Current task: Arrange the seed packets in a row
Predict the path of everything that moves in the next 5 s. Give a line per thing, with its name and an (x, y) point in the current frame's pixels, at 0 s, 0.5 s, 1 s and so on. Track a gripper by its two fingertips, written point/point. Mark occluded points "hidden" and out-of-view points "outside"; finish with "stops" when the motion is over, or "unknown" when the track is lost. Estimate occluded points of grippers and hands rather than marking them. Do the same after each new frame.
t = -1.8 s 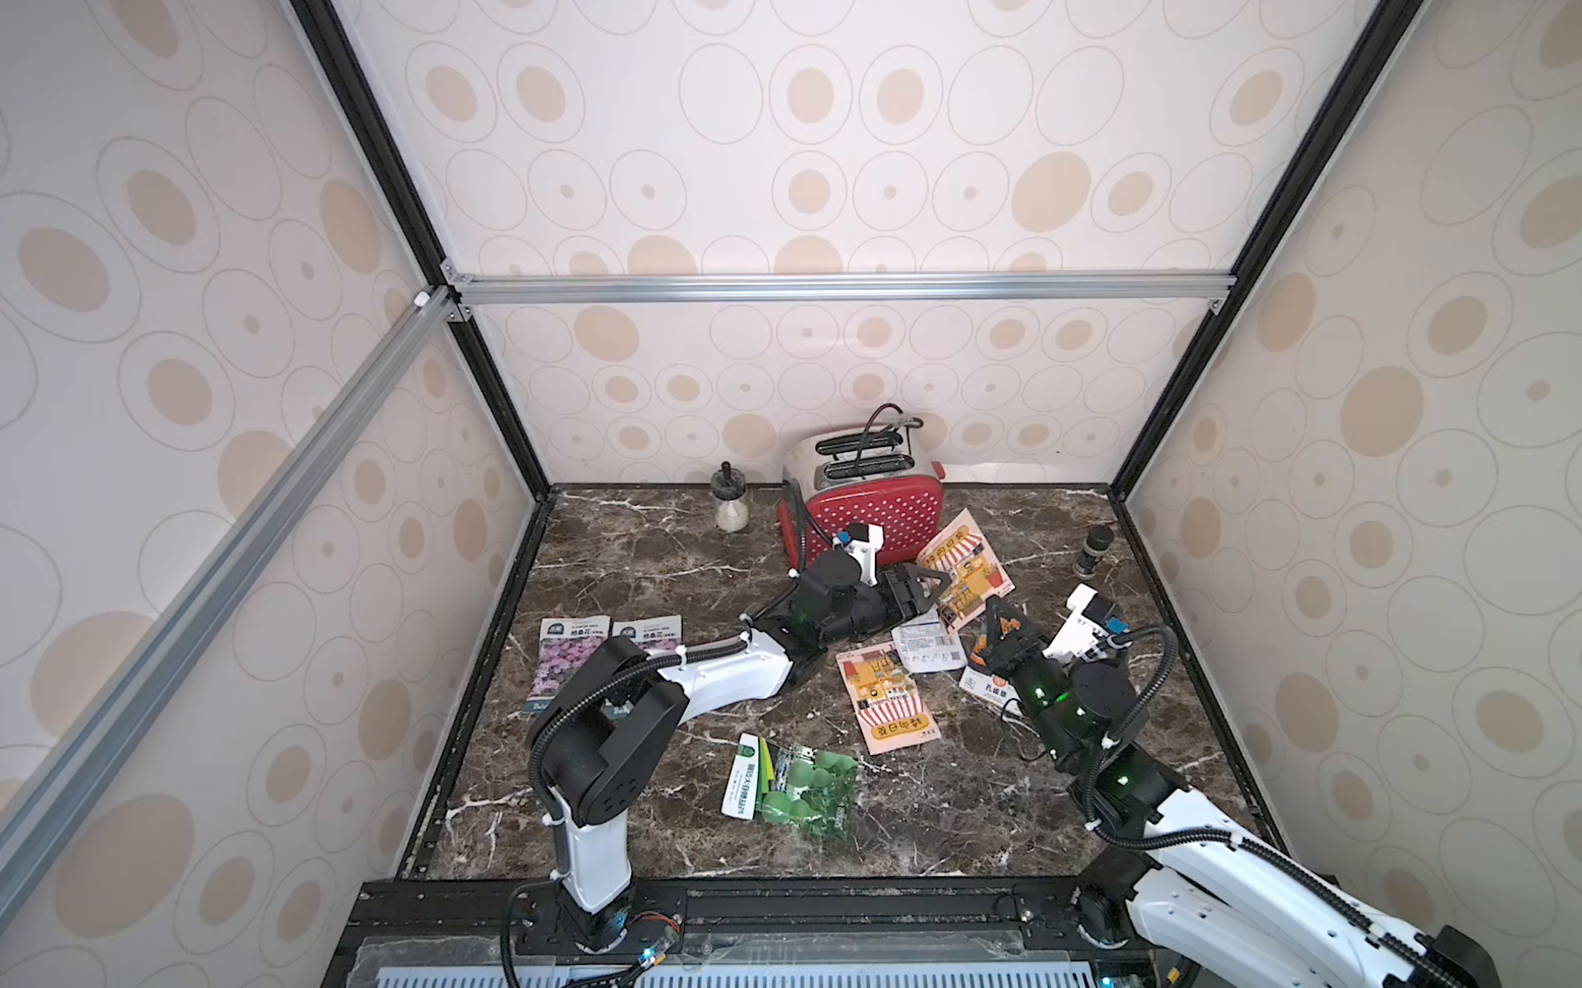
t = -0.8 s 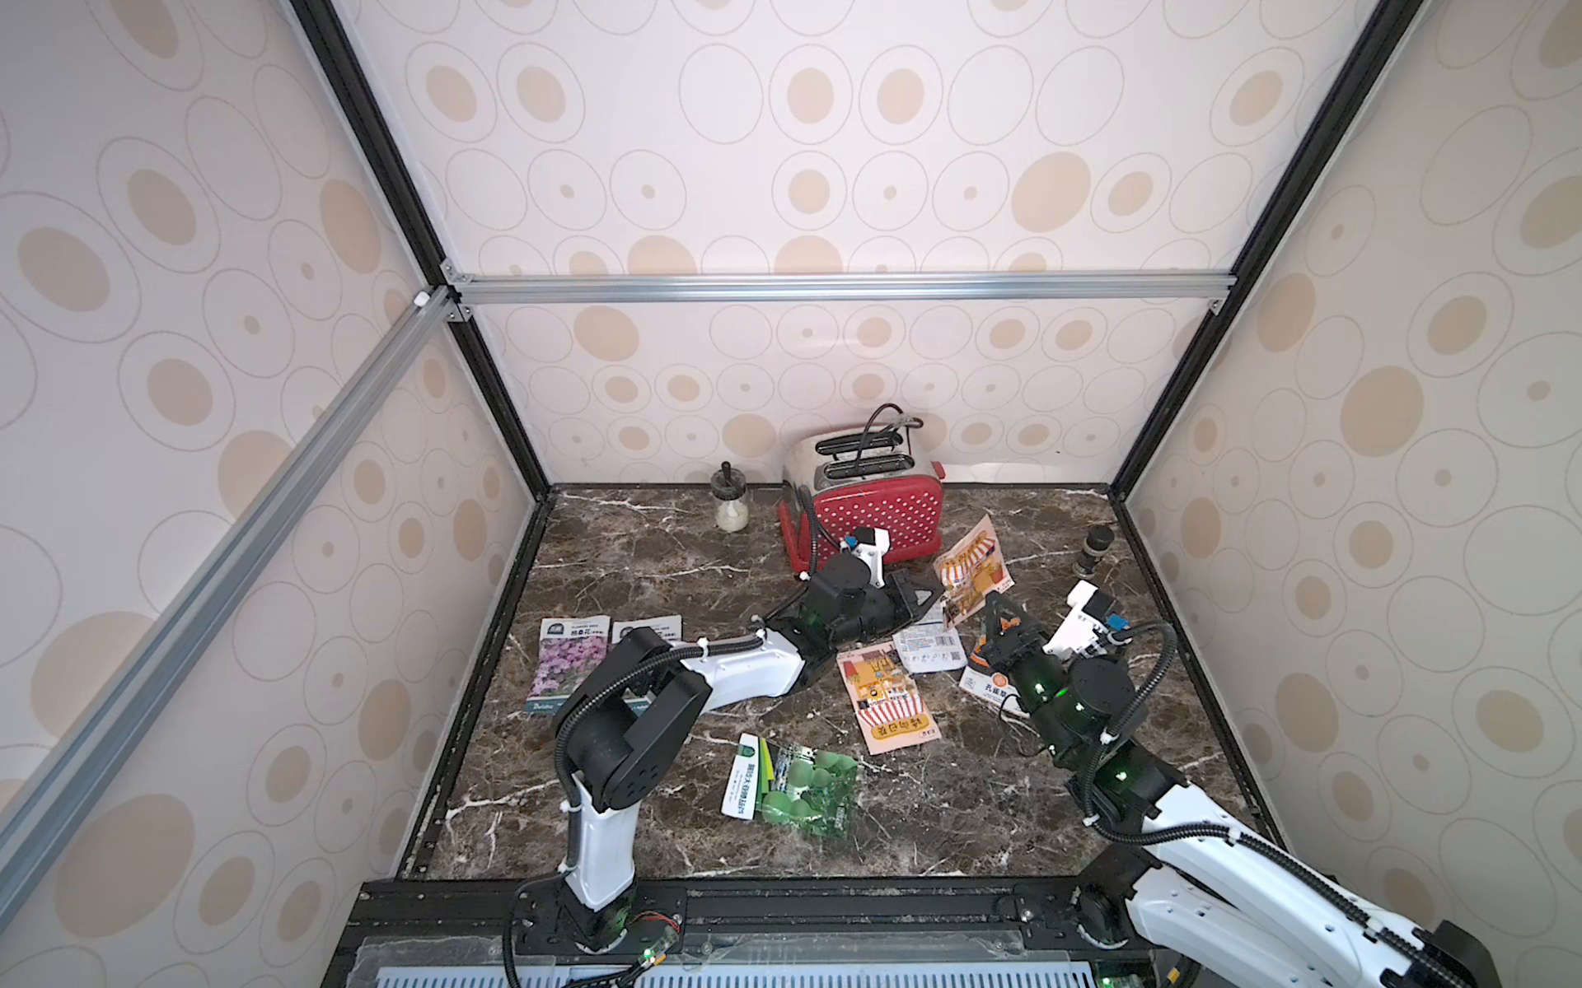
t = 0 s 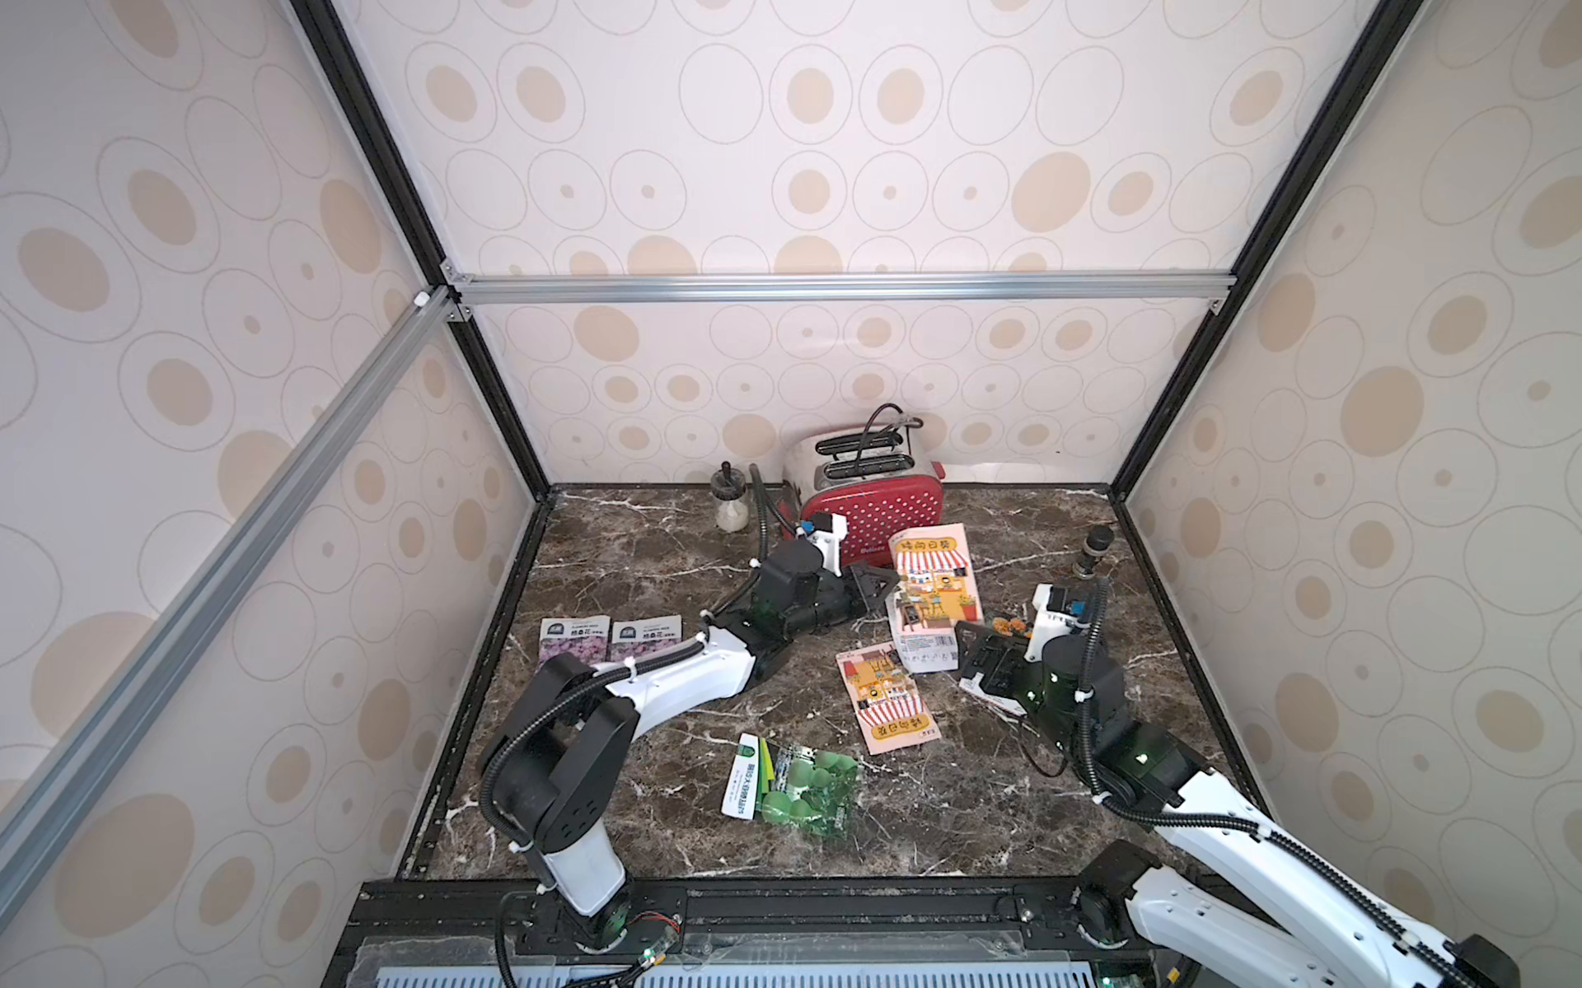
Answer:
orange striped seed packet: (934, 580) (823, 637) (764, 659) (742, 661) (740, 660) (746, 659) (747, 659) (743, 664) (731, 670) stops
robot's left gripper: (896, 577)/(896, 577) (788, 626)/(789, 625) (732, 638)/(732, 638) (708, 657)/(709, 657) (683, 655)/(708, 652) (724, 620)/(755, 616) (755, 667)/(784, 661) (751, 678)/(779, 672) (735, 682)/(763, 677) (725, 677)/(756, 674) (741, 654)/(774, 652)
robot's right gripper: (959, 622)/(1010, 634) (916, 636)/(968, 636) (898, 633)/(947, 626) (894, 640)/(941, 629) stops

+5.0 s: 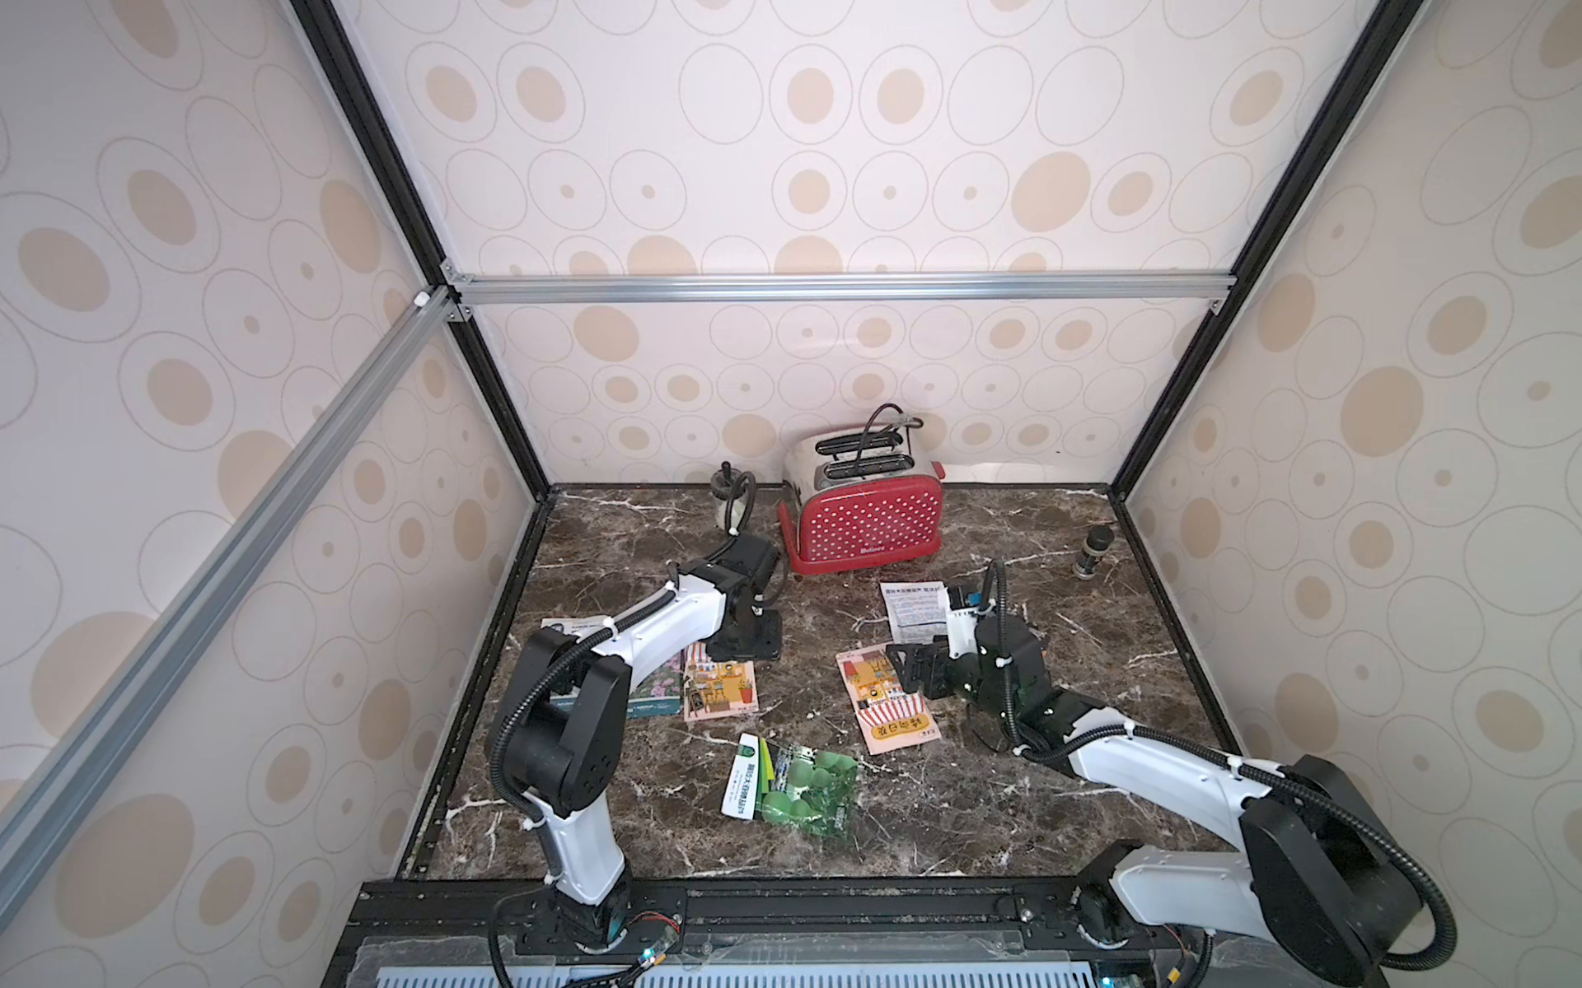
robot's left gripper: (740, 654)/(774, 652) (719, 672)/(752, 664) (708, 670)/(740, 663) (712, 664)/(744, 660) (712, 662)/(743, 659) (708, 662)/(740, 660) (748, 631)/(782, 630) (813, 637)/(845, 638) stops

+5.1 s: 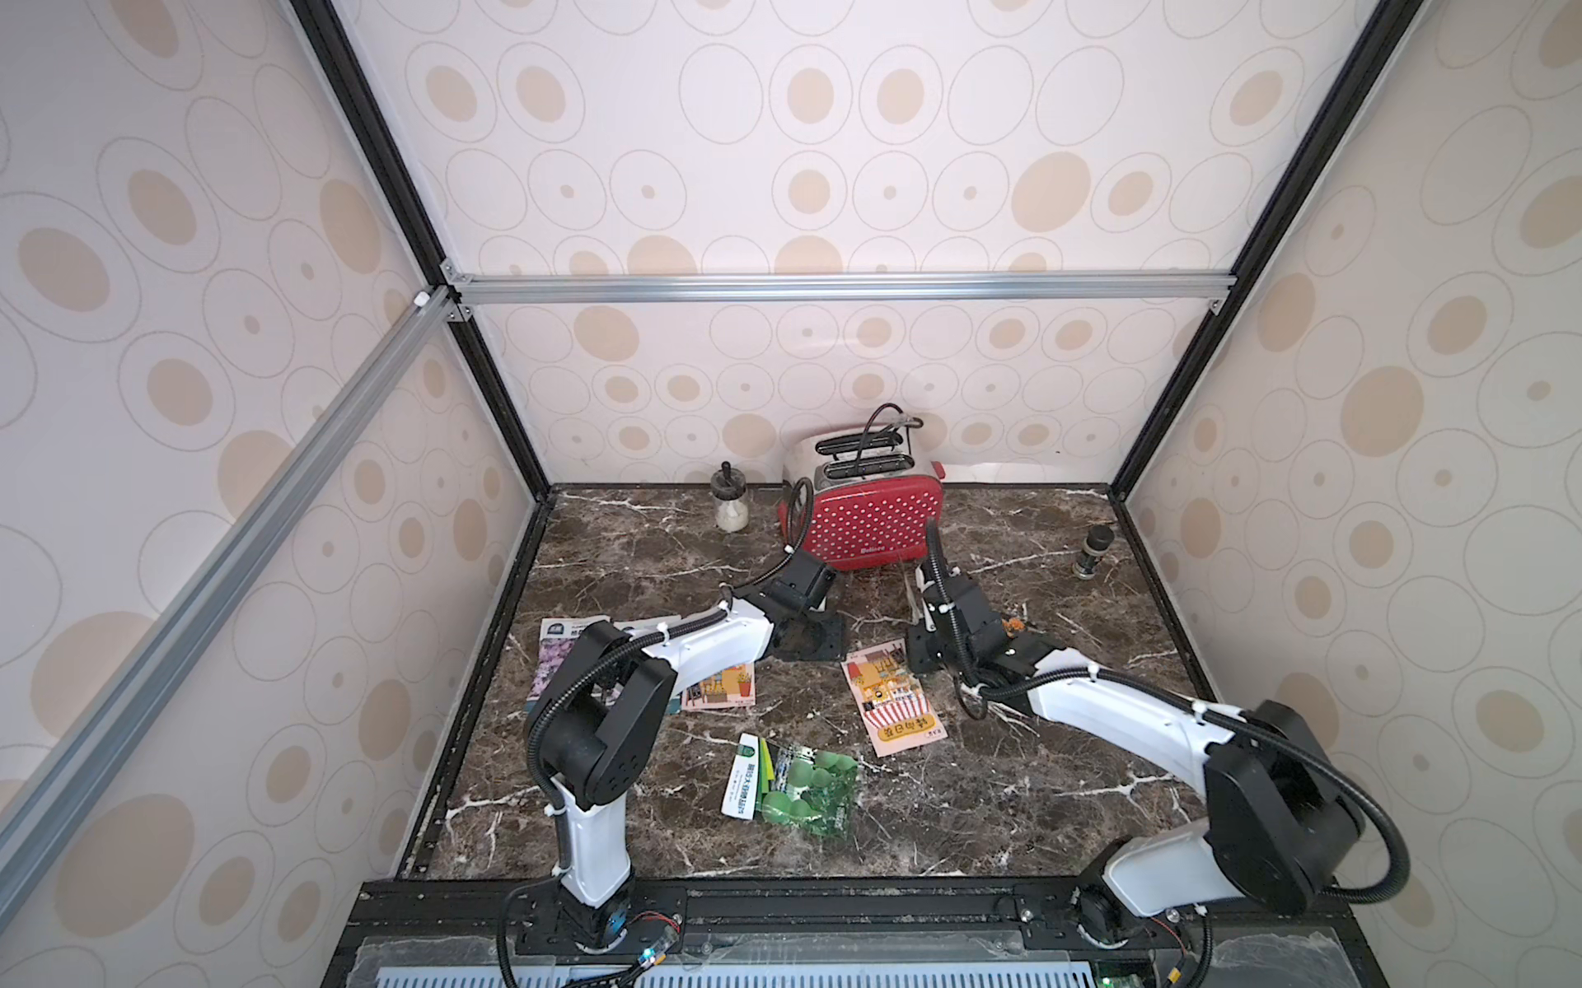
orange striped seed packet: (892, 697) (892, 697) (892, 697) (892, 697) (832, 716) (823, 719) (823, 719) (823, 719) (827, 717) (832, 711) (844, 709)
green seed packet with white back: (929, 620) (934, 625) (918, 620) (927, 615) (957, 630) (972, 645) stops
robot's left gripper: (815, 646)/(847, 645) (825, 629)/(857, 627) (829, 627)/(859, 625) (833, 619)/(865, 617) (833, 622)/(864, 620) (828, 628)/(859, 627) (790, 661)/(822, 663) (774, 668)/(806, 670) (775, 677)/(802, 680) (785, 680)/(803, 682) (801, 688)/(817, 690)
robot's right gripper: (915, 626)/(915, 626) (937, 626)/(937, 626) (929, 633)/(929, 633) (940, 628)/(940, 628) (976, 655)/(976, 655) (994, 667)/(1042, 688) (902, 694)/(924, 691) (867, 725)/(881, 724) (863, 728)/(872, 727) (876, 698)/(884, 698) (872, 672)/(879, 672)

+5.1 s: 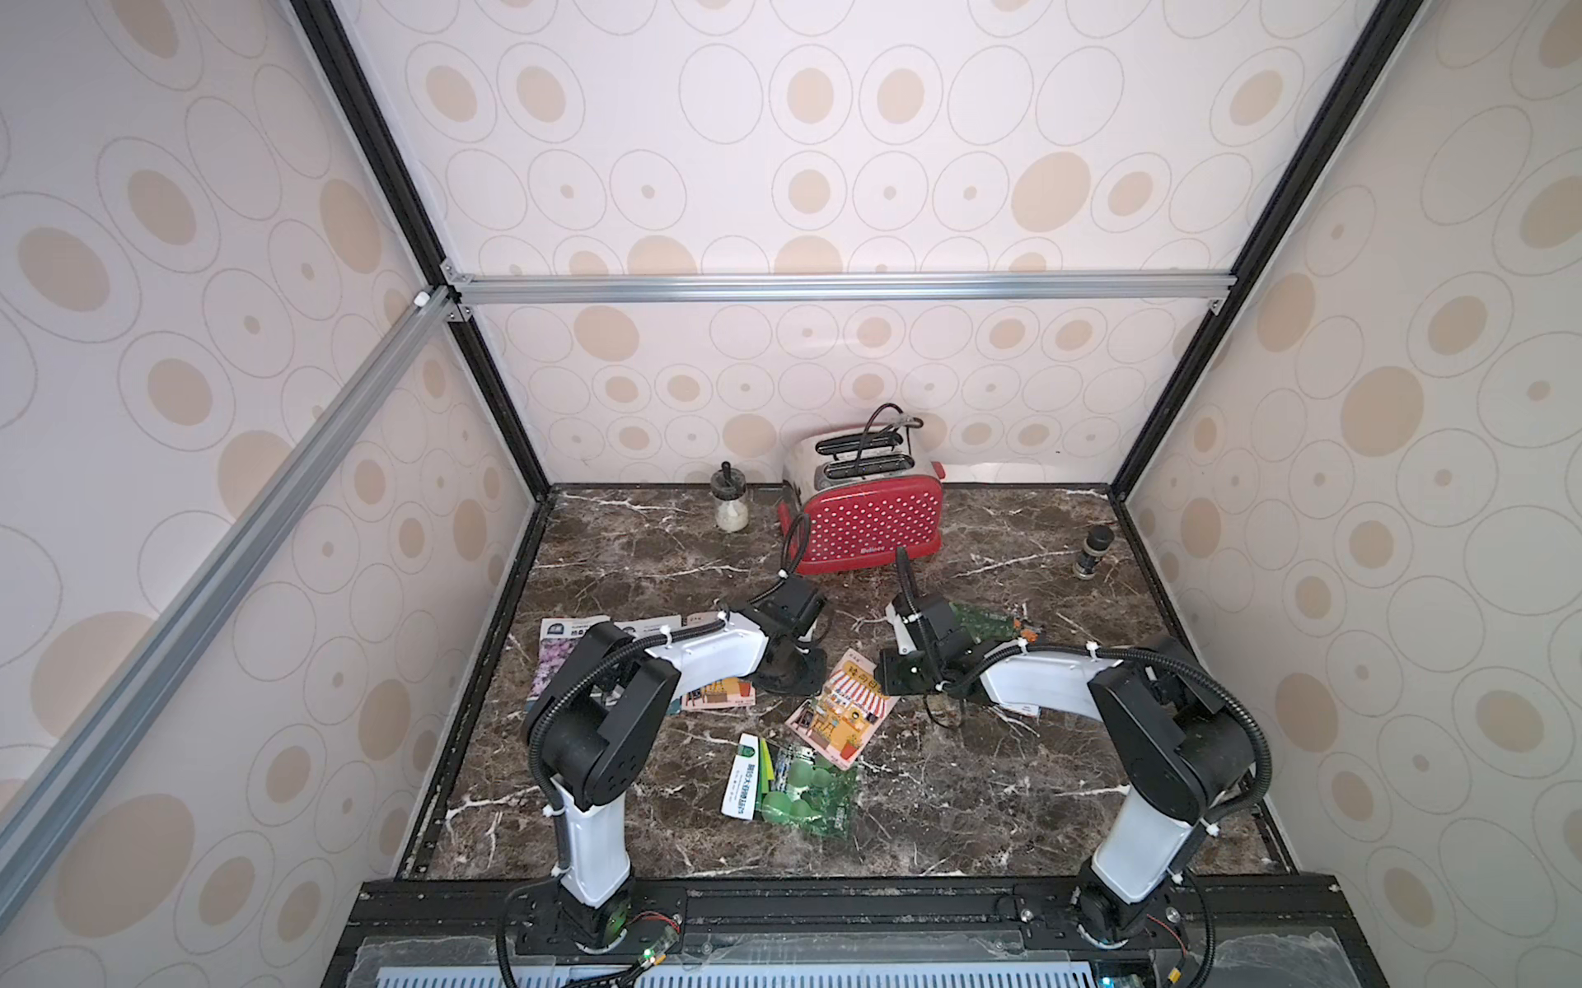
orange striped seed packet: (845, 709) (853, 706) (853, 706) (853, 706) (840, 709) (840, 709) (840, 709) (840, 709) (848, 699) (836, 672) (826, 659)
robot's left gripper: (803, 689)/(818, 690) (810, 691)/(827, 693) (815, 692)/(832, 693) (821, 691)/(833, 693) (829, 691)/(830, 691) (828, 690)/(829, 690) (819, 684)/(842, 691) (828, 699)/(852, 712) (834, 693)/(857, 706) (820, 674)/(844, 680) (810, 666)/(834, 669)
robot's right gripper: (873, 670)/(880, 670) (873, 646)/(890, 645) (896, 693)/(912, 695) (887, 707)/(898, 711) (875, 702)/(879, 704) (876, 689)/(876, 689) (888, 646)/(924, 650) (971, 618)/(1011, 628) (993, 604)/(1033, 617) stops

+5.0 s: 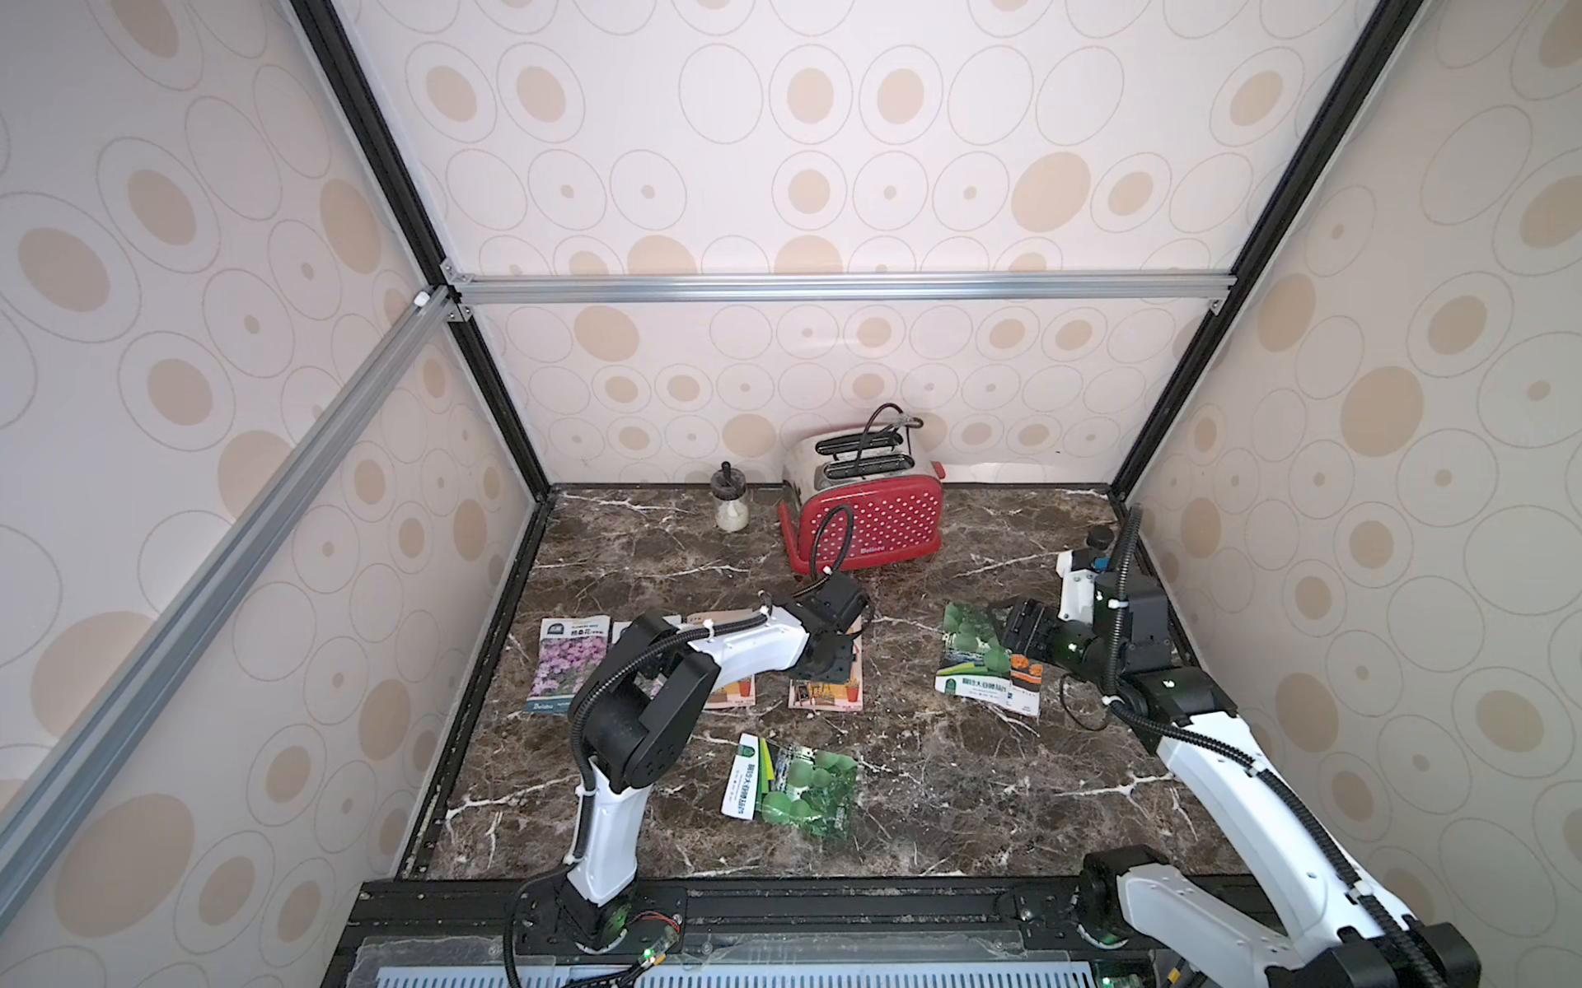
orange striped seed packet: (826, 659) (811, 659) (798, 659) stops
robot's left gripper: (810, 666)/(834, 669) (793, 665)/(818, 664) (778, 664)/(802, 664) (773, 666)/(799, 668) (777, 654)/(809, 657) (768, 641)/(802, 643) (759, 673)/(792, 675) (785, 660)/(817, 666) stops
robot's right gripper: (991, 605)/(1030, 617) (985, 604)/(1023, 617) (982, 605)/(1019, 617) (980, 608)/(1017, 621) (978, 612)/(1015, 624) (906, 655)/(940, 655) (861, 677)/(893, 671) (882, 653)/(917, 644) (902, 636)/(938, 628) stops

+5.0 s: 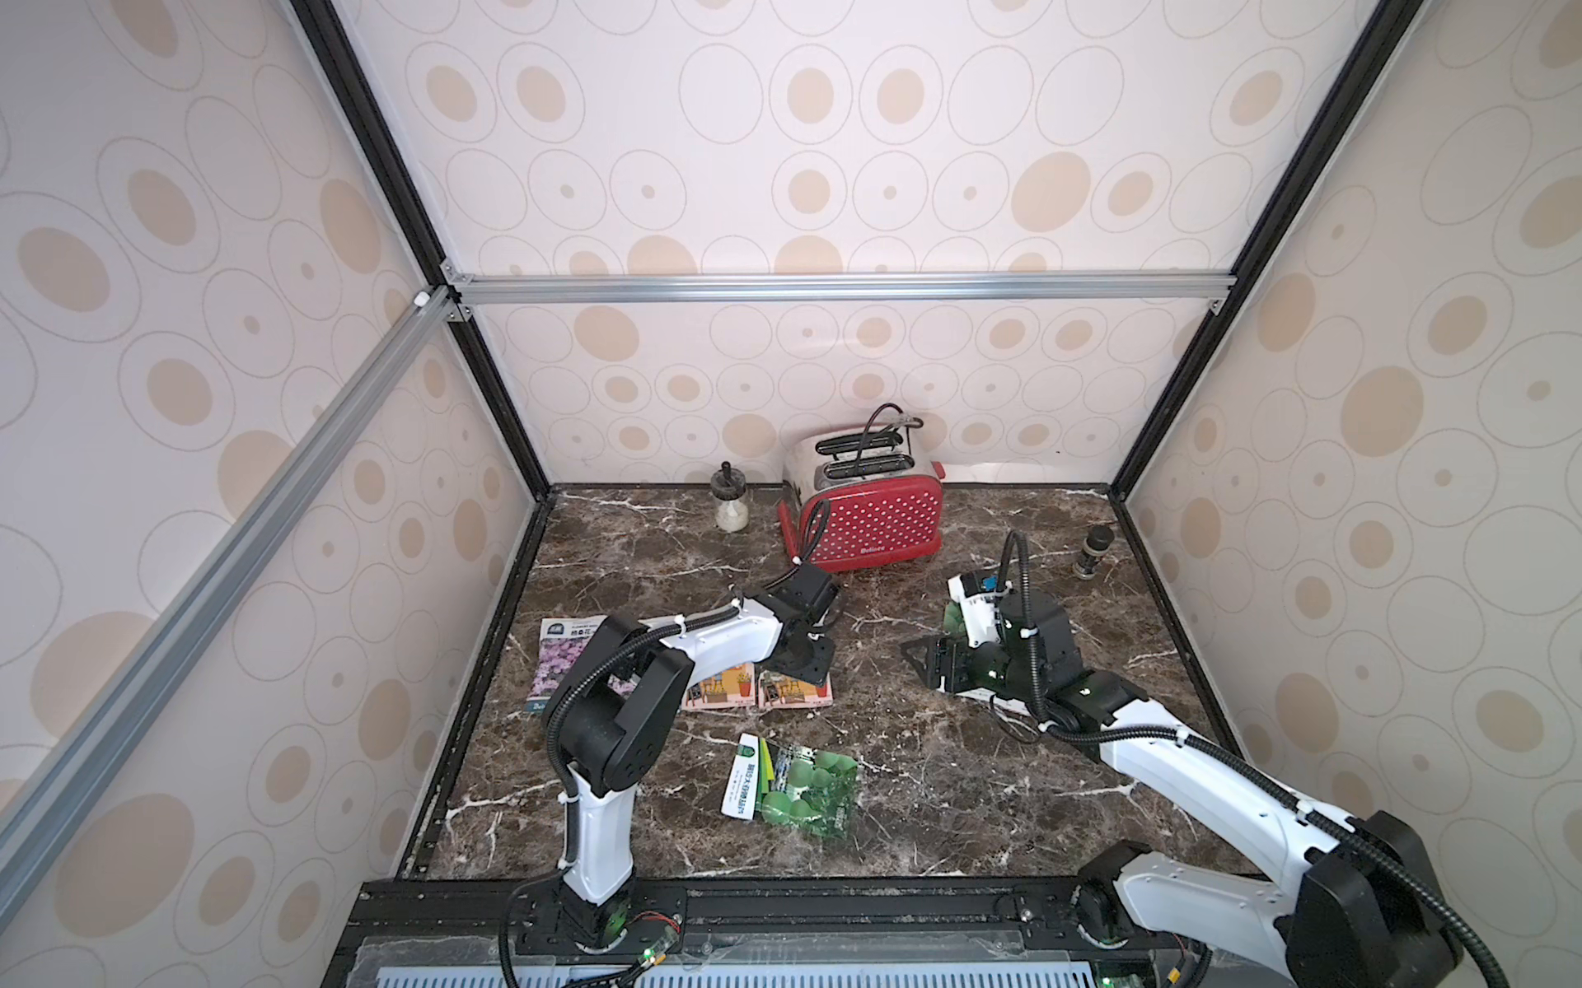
green leafy seed packet: (791, 785) (791, 785) (791, 785) (791, 785) (791, 785) (804, 792) (821, 761) (831, 753) (843, 758) (839, 698) (833, 669)
robot's left gripper: (794, 663)/(824, 672) (794, 637)/(826, 646) (731, 680)/(767, 681) (723, 721)/(757, 720) (721, 729)/(755, 727) (719, 725)/(754, 723) (743, 731)/(776, 731) (768, 736)/(794, 738) (786, 742)/(787, 742) (803, 681)/(804, 681) (809, 647)/(810, 647)
robot's right gripper: (902, 644)/(937, 637) (895, 652)/(926, 645) (855, 715)/(879, 703) (837, 772)/(858, 752) (843, 770)/(866, 750) (841, 742)/(865, 725) (857, 710)/(883, 696) (863, 703)/(889, 688) (868, 700)/(895, 686) (919, 644)/(966, 635) (932, 651)/(978, 646)

